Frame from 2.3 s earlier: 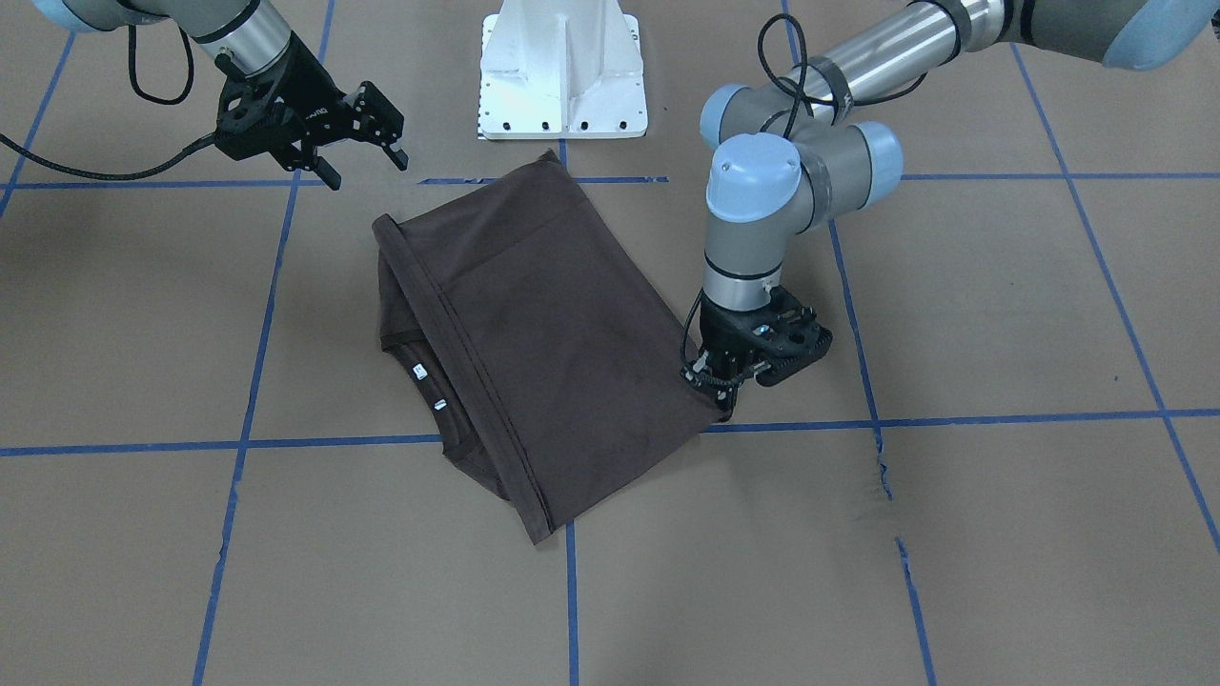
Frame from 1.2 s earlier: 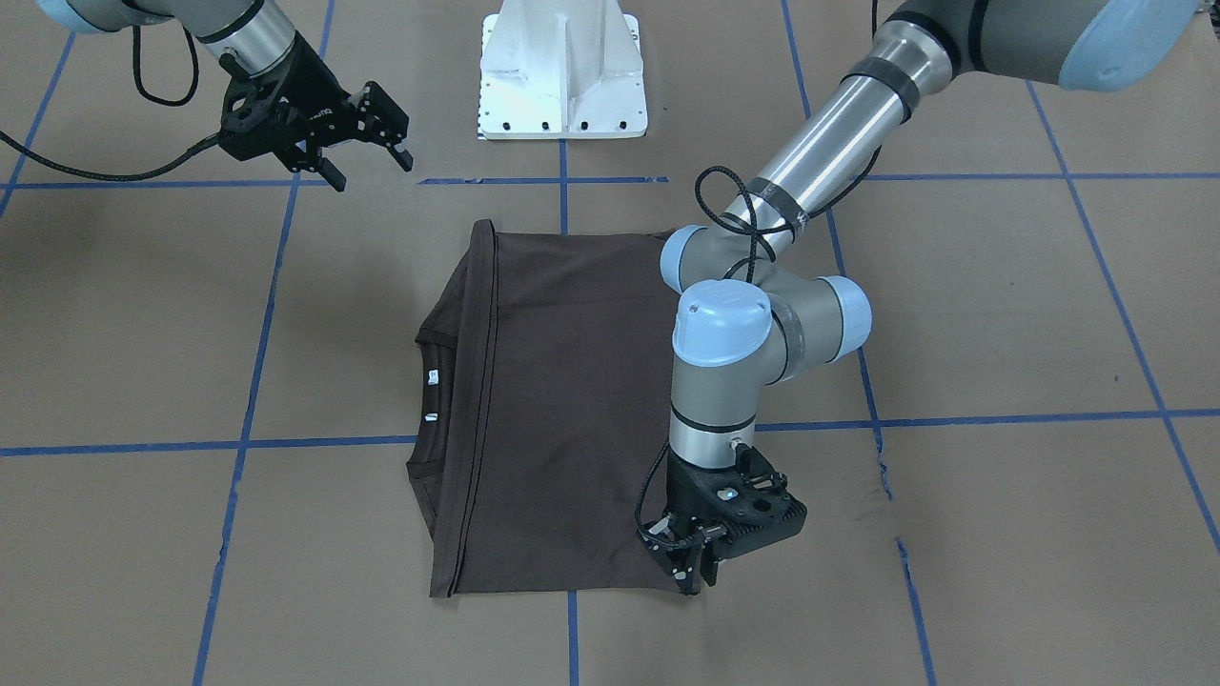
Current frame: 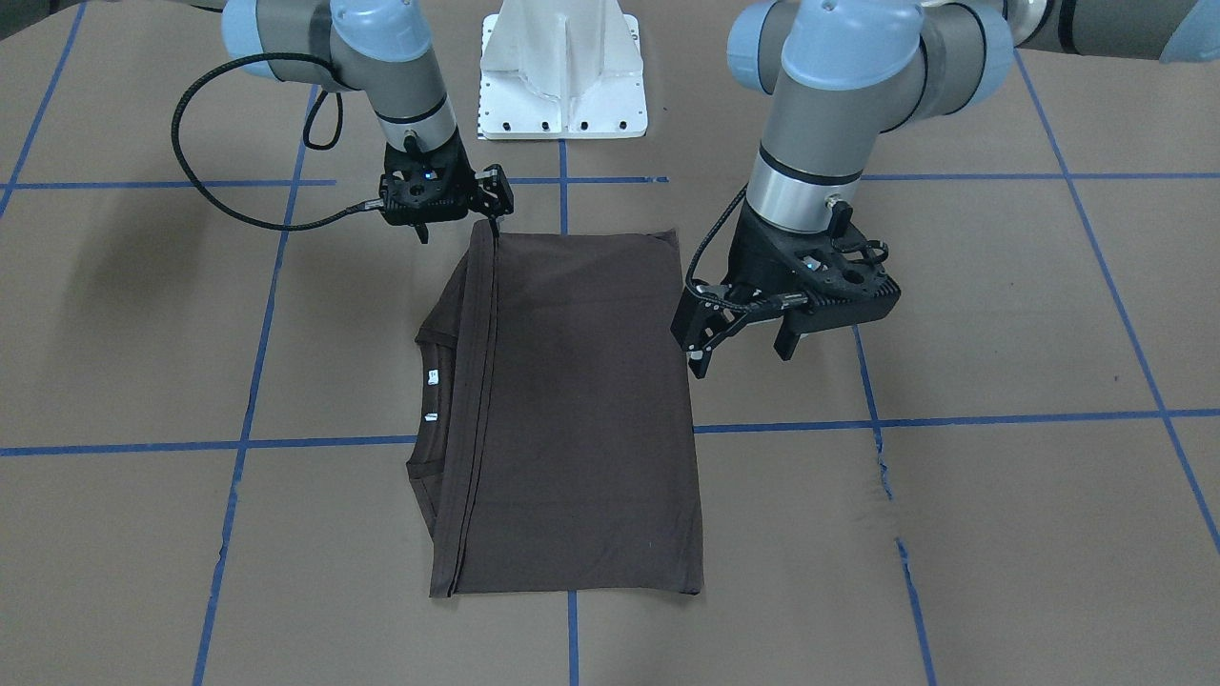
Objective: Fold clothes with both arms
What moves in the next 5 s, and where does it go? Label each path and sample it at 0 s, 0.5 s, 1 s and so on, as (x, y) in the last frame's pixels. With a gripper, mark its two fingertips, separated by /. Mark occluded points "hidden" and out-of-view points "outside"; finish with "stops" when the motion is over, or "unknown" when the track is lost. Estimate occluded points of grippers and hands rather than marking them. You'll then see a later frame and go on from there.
robot's left gripper: (780, 360)/(701, 375) (785, 341)/(708, 356) (794, 334)/(717, 348) (794, 333)/(718, 347) (793, 332)/(717, 346) (788, 330)/(712, 344) (780, 328)/(706, 341) (775, 325)/(700, 338) (768, 313)/(698, 327) (704, 241)/(653, 262) (669, 208)/(629, 233)
robot's right gripper: (493, 234)/(428, 240) (514, 247)/(450, 251) (515, 251)/(453, 252) (503, 255)/(442, 254) (494, 255)/(432, 253) (480, 257)/(418, 254) (465, 265)/(402, 261) (415, 289)/(349, 285) (426, 296)/(356, 296) (467, 252)/(394, 259) (480, 236)/(406, 245)

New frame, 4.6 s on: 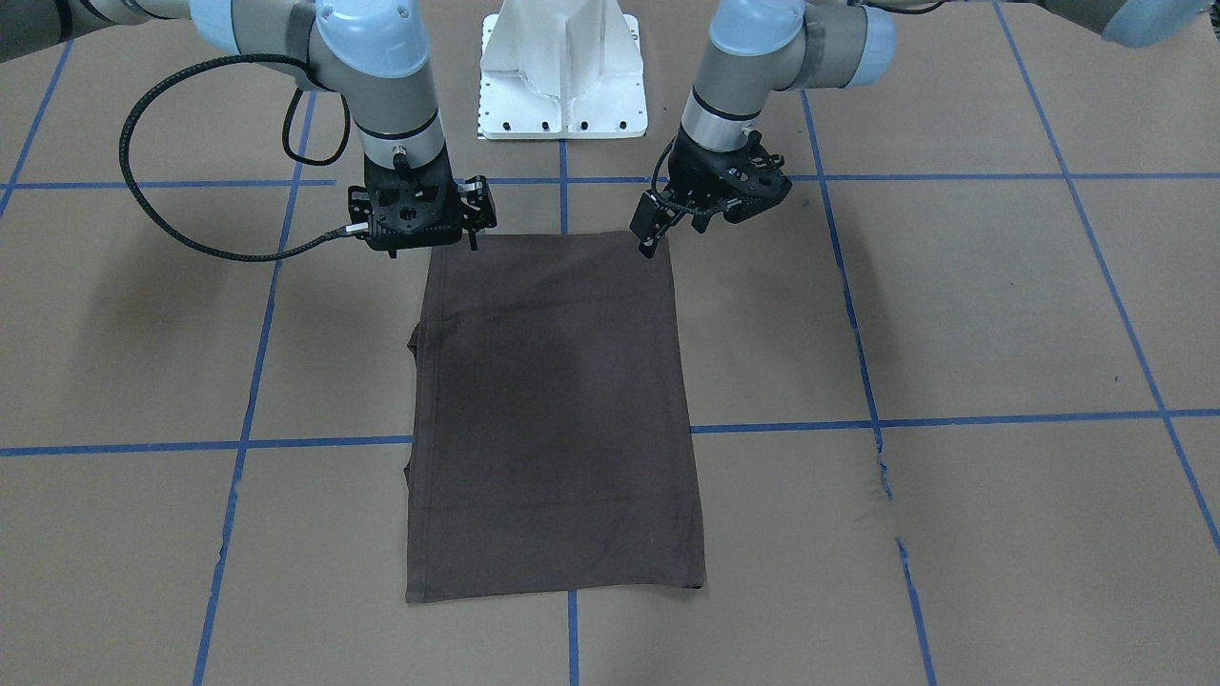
robot's left gripper: (696, 234)/(647, 256) (669, 208)/(629, 234) (673, 220)/(636, 245) (675, 229)/(641, 254) (667, 232)/(637, 254) (651, 241)/(648, 243) (655, 231)/(653, 232) stops
robot's right gripper: (470, 248)/(397, 255) (481, 235)/(407, 245) (482, 237)/(408, 246) (481, 238)/(406, 247) (478, 238)/(403, 248) (476, 238)/(401, 247) (479, 234)/(406, 240) (511, 222)/(451, 208) (509, 243)/(459, 218) (515, 247)/(471, 216) (534, 256)/(494, 221)

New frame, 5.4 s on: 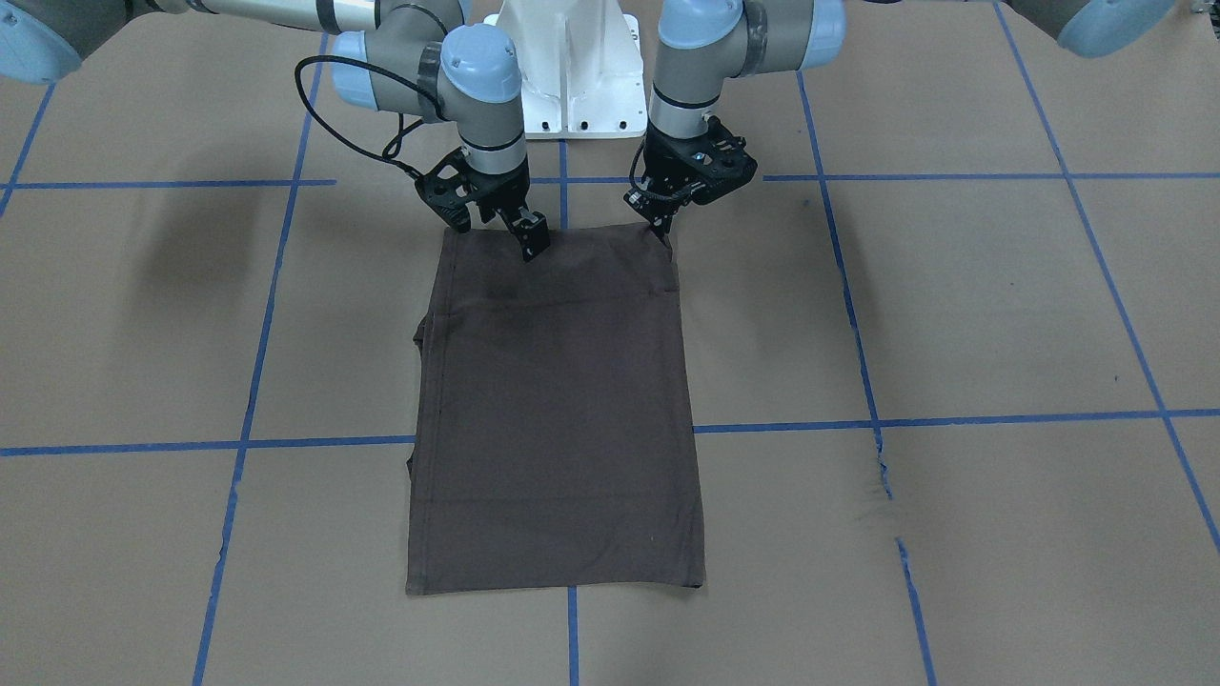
dark brown T-shirt: (555, 412) (554, 410) (553, 408) (553, 406) (553, 406) (557, 396) (569, 365) (579, 349) (584, 359) (589, 389) (594, 426)
robot's left gripper: (660, 234)/(658, 235) (660, 234)/(658, 235) (661, 235)/(659, 236) (661, 235)/(659, 236) (658, 234)/(656, 235) (658, 231)/(657, 232) (648, 174)/(647, 175) (649, 155)/(647, 156) (680, 210)/(677, 211) (684, 306)/(681, 308) (702, 422)/(700, 423)
robot's right gripper: (529, 258)/(490, 223) (523, 259)/(487, 225) (520, 254)/(494, 230) (522, 250)/(500, 230) (518, 241)/(516, 240) (518, 237)/(517, 236) (511, 203)/(511, 203) (519, 189)/(518, 189) (516, 237)/(515, 236) (541, 319)/(540, 318) (550, 419)/(549, 418)

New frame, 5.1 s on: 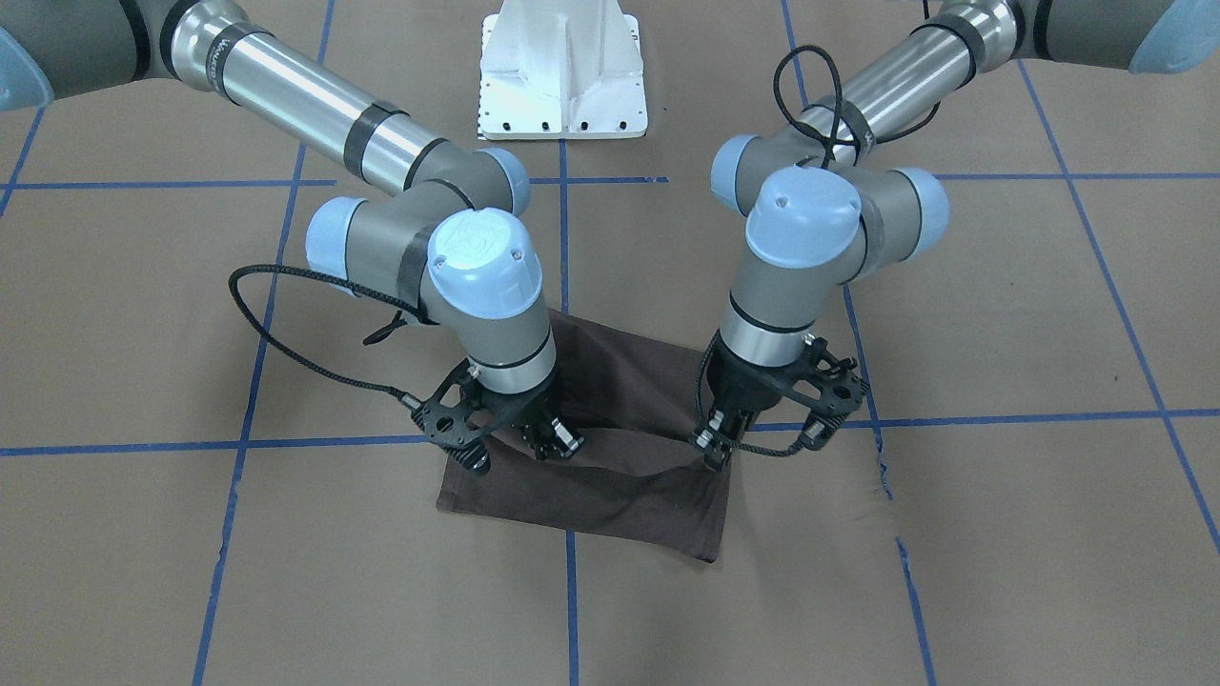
robot's left gripper: (715, 459)/(713, 461) (775, 519)/(738, 562) (775, 514)/(727, 565) (765, 503)/(717, 552) (836, 481)/(787, 524) (919, 467)/(867, 505) (920, 463)/(867, 501) (918, 461)/(865, 498) (914, 457)/(861, 493) stops
robot's right gripper: (546, 448)/(544, 447) (516, 536)/(486, 513) (532, 535)/(468, 497) (541, 484)/(472, 460) (535, 474)/(465, 457) (536, 466)/(467, 452) (521, 466)/(452, 454) (480, 486)/(407, 476) (438, 514)/(358, 506) (499, 468)/(424, 465) (510, 438)/(443, 438)

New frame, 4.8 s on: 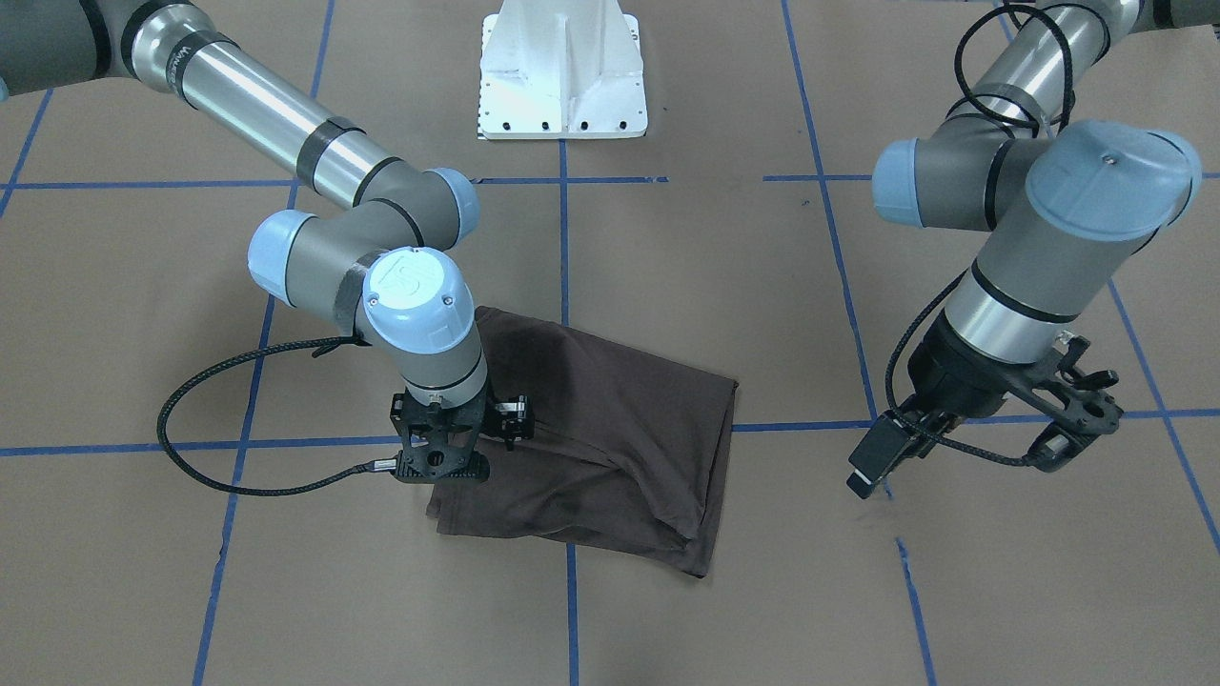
dark brown T-shirt: (589, 442) (589, 442) (589, 442) (589, 442) (587, 443) (574, 450) (561, 457) stops
robot's left gripper: (912, 455)/(858, 490) (913, 455)/(859, 490) (913, 455)/(859, 491) (911, 454)/(857, 490) (909, 452)/(855, 488) (904, 452)/(849, 487) (904, 452)/(849, 487) (960, 456)/(897, 481) (1201, 441)/(1118, 443) outside outside
robot's right gripper: (509, 445)/(438, 444) (510, 429)/(454, 430) (500, 425)/(471, 426) (492, 427)/(471, 428) (473, 437)/(472, 437) (438, 464)/(438, 464) (424, 477)/(414, 477) (328, 514)/(258, 518) (8, 481)/outside outside outside

